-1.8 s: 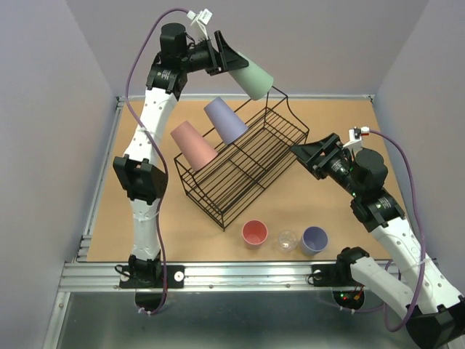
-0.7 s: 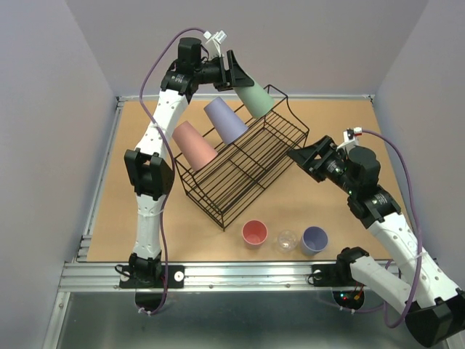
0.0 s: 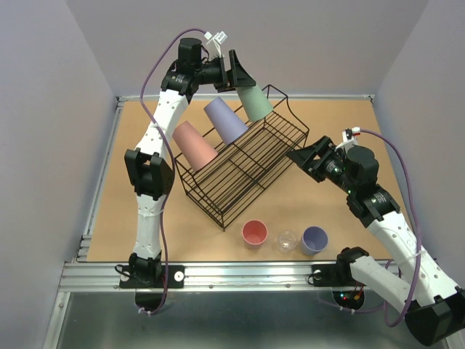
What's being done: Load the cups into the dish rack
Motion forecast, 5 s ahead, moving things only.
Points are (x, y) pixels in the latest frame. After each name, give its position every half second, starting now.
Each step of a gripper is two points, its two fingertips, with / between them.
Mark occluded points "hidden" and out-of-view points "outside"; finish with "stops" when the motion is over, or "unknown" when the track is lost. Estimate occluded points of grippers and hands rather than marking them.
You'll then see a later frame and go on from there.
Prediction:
robot's left gripper: (242, 87)/(254, 83) (237, 88)/(252, 84) (231, 83)/(248, 80) (235, 72)/(250, 71) (240, 75)/(254, 74) (244, 77)/(259, 77) (243, 77)/(259, 78) (231, 57)/(251, 59) (184, 47)/(213, 51) (122, 92)/(155, 86) (127, 143)/(156, 134)
robot's right gripper: (287, 154)/(296, 162) (286, 154)/(296, 163) (286, 155)/(295, 163) (285, 155)/(294, 164) (285, 155)/(294, 164) (285, 155)/(294, 164) (285, 155)/(294, 164) (285, 155)/(295, 164) (274, 168)/(287, 173) (249, 205)/(265, 202) (254, 225)/(269, 221)

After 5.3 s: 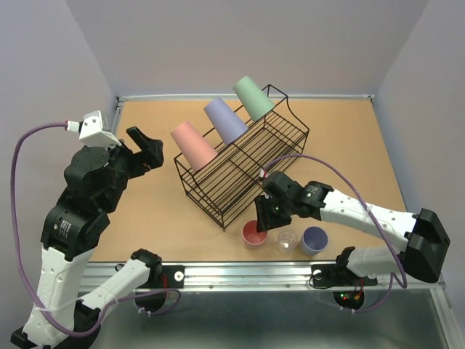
small pink cup: (254, 234) (248, 223) (254, 182) (265, 130) (259, 118) (261, 121) (271, 116) (287, 95) (298, 117) (293, 128) hidden
robot's left gripper: (135, 149)/(163, 141) (132, 154)/(161, 146) (141, 133)/(167, 136) (213, 123)/(216, 129) (254, 116)/(254, 119) (256, 102)/(257, 104) (264, 92)/(269, 94) (274, 64)/(292, 67) (288, 103)/(310, 109) (284, 108)/(306, 113) (284, 116)/(304, 121)
robot's right gripper: (258, 232)/(268, 229) (260, 233)/(260, 233) (265, 177)/(265, 177) (278, 138)/(278, 138) (265, 124)/(265, 124) (270, 132)/(270, 132) (283, 133)/(279, 138) (308, 156)/(318, 171) (327, 175)/(341, 191) (329, 179)/(343, 194) (336, 181)/(348, 196)

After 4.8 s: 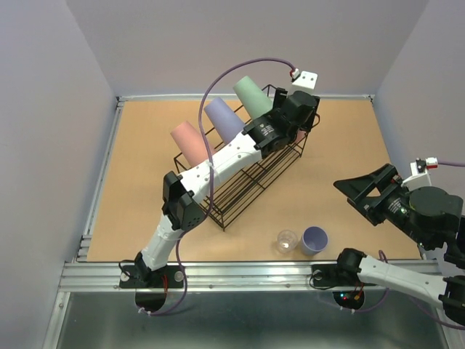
small pink cup: (292, 128) hidden hidden hidden hidden hidden hidden hidden hidden (280, 136) (280, 136)
robot's left gripper: (285, 110)/(306, 115) (283, 117)/(303, 123) (279, 120)/(298, 125) (274, 119)/(294, 122) (270, 123)/(289, 126) (270, 125)/(295, 130) (271, 127)/(296, 131) (274, 125)/(301, 130) (270, 124)/(301, 129) (269, 169)/(301, 176) (248, 176)/(279, 180)
robot's right gripper: (335, 181)/(348, 196) (341, 183)/(352, 198) (339, 185)/(351, 199) (338, 186)/(350, 200) (335, 186)/(347, 200) (333, 187)/(345, 201) (332, 187)/(344, 201) (328, 186)/(340, 200) (296, 198)/(317, 208) (298, 223)/(317, 230) (296, 232)/(304, 234)

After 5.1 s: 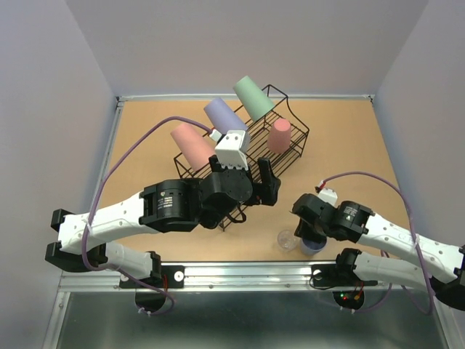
small purple cup: (313, 241) (313, 241) (304, 201) (316, 165) (315, 147) (307, 143) (307, 142) (298, 129) (267, 133) (265, 144) (268, 153)
robot's left gripper: (247, 177)/(279, 181) (246, 181)/(277, 185) (250, 170)/(281, 174) (254, 139)/(272, 139) (288, 146)/(294, 147) (286, 135)/(292, 135) (294, 128)/(299, 128) (282, 114)/(294, 116) (253, 118)/(275, 121) (256, 130)/(277, 137) (263, 139)/(283, 148)
robot's right gripper: (297, 233)/(303, 235) (300, 236)/(301, 236) (302, 192)/(303, 192) (339, 153)/(339, 153) (324, 147)/(324, 147) (317, 146)/(317, 146) (315, 145)/(315, 145) (334, 156)/(326, 160) (340, 170)/(338, 177) (334, 176)/(336, 184) (339, 178)/(342, 186)

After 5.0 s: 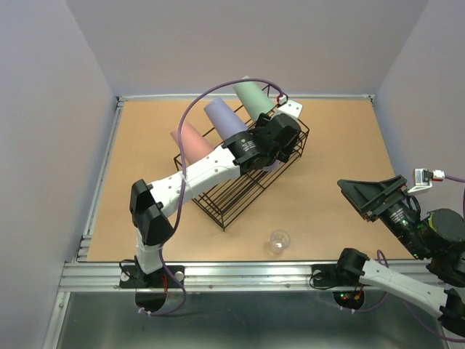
robot's left gripper: (263, 139)/(283, 148) (259, 131)/(279, 139) (257, 133)/(276, 141) (257, 141)/(276, 148) (255, 143)/(278, 151) (254, 138)/(279, 147) (243, 123)/(274, 129) (196, 145)/(224, 146) (192, 162)/(218, 159) (192, 164)/(217, 162) (192, 166)/(217, 164)
robot's right gripper: (339, 178)/(342, 186) (341, 179)/(344, 187) (343, 178)/(346, 187) (343, 178)/(346, 187) (346, 179)/(348, 187) (342, 181)/(345, 190) (282, 192)/(299, 199) (256, 216)/(277, 219) (256, 227)/(275, 230) (253, 241)/(270, 242) (263, 247)/(268, 247)

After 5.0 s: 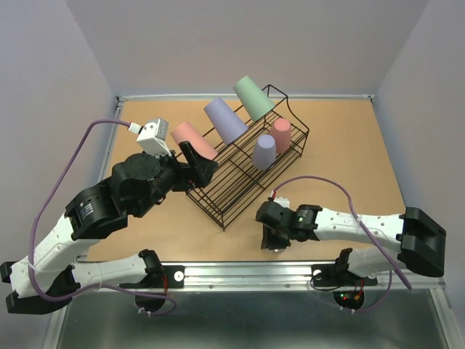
clear glass cup: (278, 242) (288, 225) (302, 204) (315, 185) (321, 176) (322, 174) (322, 174) (321, 174) (311, 174) (284, 168) (260, 168)
robot's left gripper: (192, 166)/(216, 164) (195, 168)/(220, 167) (229, 151)/(252, 150) (291, 167)/(311, 166) (300, 174)/(315, 171) (307, 170)/(316, 166) (308, 169)/(316, 166) (309, 168)/(315, 165) (299, 169)/(308, 166) (265, 155)/(279, 153) (247, 164)/(264, 166)
robot's right gripper: (263, 247)/(268, 247) (268, 239)/(269, 239) (300, 198)/(301, 198) (315, 180)/(314, 180) (319, 175)/(319, 175) (319, 173)/(319, 173) (320, 174)/(319, 174) (319, 174)/(319, 174) (322, 181)/(316, 182) (323, 186)/(318, 189) (316, 189)/(314, 192)

